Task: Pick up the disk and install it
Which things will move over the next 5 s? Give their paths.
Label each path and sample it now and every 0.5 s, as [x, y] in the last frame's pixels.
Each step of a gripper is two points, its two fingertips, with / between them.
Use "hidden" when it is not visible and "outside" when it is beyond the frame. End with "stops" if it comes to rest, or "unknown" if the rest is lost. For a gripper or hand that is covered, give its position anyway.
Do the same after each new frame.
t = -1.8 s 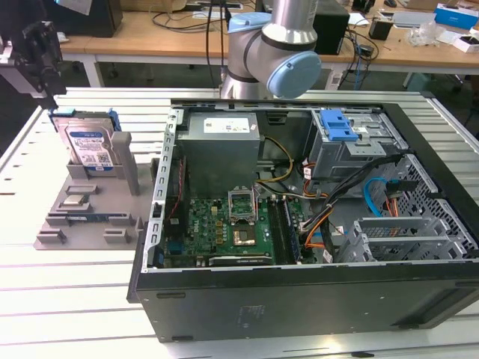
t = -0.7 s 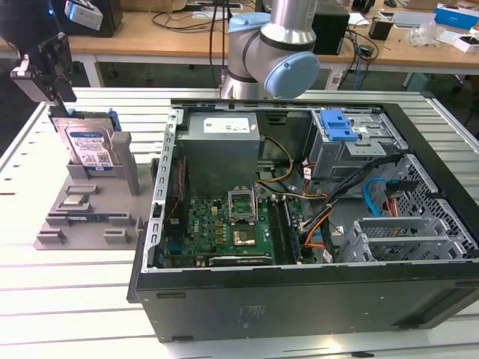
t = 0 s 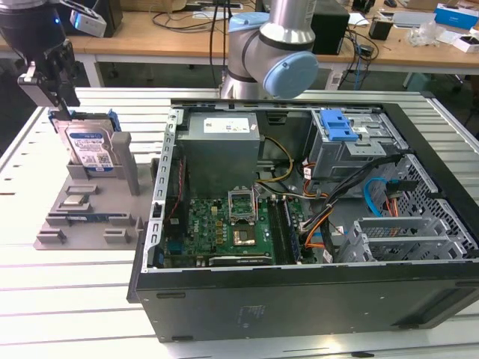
gripper: [72, 108]/[65, 121] [73, 107]/[66, 120] [71, 103]/[64, 116] [73, 111]/[66, 125] [81, 119]/[75, 132] [82, 119]/[76, 132] [83, 122]/[77, 135] [85, 126]/[79, 139] [85, 128]/[79, 141] stops

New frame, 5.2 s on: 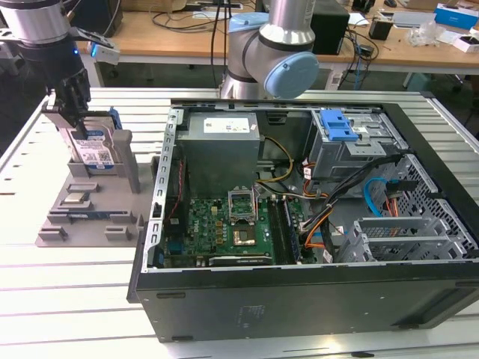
hard disk in blue caddy: [91, 141] [91, 141] [91, 141] [91, 138] [90, 136] [89, 133] [88, 130] [86, 127] [85, 123] [84, 119] [83, 115]
gripper: [84, 130]/[80, 139] [84, 130]/[80, 139] [84, 130]/[80, 139] [83, 127]/[79, 136] [82, 124]/[78, 133] [81, 121]/[76, 130] [80, 117]/[75, 127] [79, 115]/[74, 124] [77, 110]/[73, 119] [76, 106]/[71, 115] [75, 103]/[70, 112]

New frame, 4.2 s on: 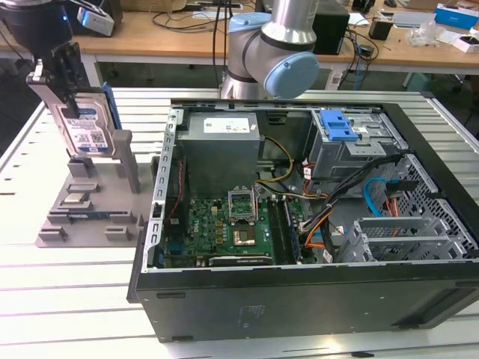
hard disk in blue caddy: [85, 122] [83, 118] [82, 113] [81, 109] [80, 105] [78, 99] [76, 92] [74, 85] [71, 77] [69, 70] [67, 64]
gripper: [77, 109]/[72, 118] [76, 105]/[71, 114] [74, 100]/[69, 109] [72, 96]/[67, 104] [70, 89]/[65, 98] [68, 83]/[63, 91] [66, 76]/[60, 84] [63, 68]/[57, 76] [61, 60]/[55, 68] [58, 53]/[52, 61] [56, 46]/[50, 55]

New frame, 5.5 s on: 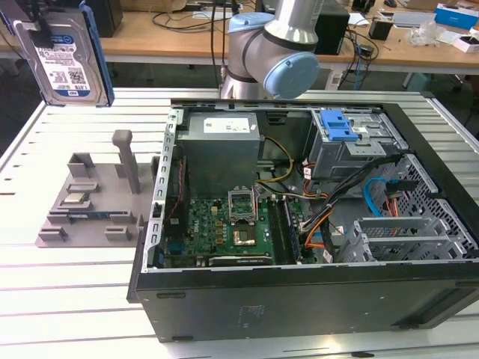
hard disk in blue caddy: [64, 57] [62, 51] [60, 45] [58, 39] [57, 33] [53, 22] [50, 12] [48, 7] [47, 4] [45, 1] [44, 1]
gripper: [54, 40]/[47, 48] [52, 34]/[45, 42] [50, 27]/[43, 35] [47, 19]/[40, 26] [43, 8]/[36, 15] outside outside outside outside outside outside

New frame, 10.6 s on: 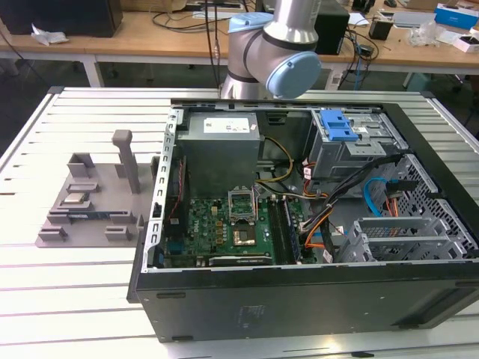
hard disk in blue caddy: hidden hidden [46, 0] [47, 0] [48, 1] [50, 2] [56, 3] [80, 4] [100, 6] [117, 7] [135, 9]

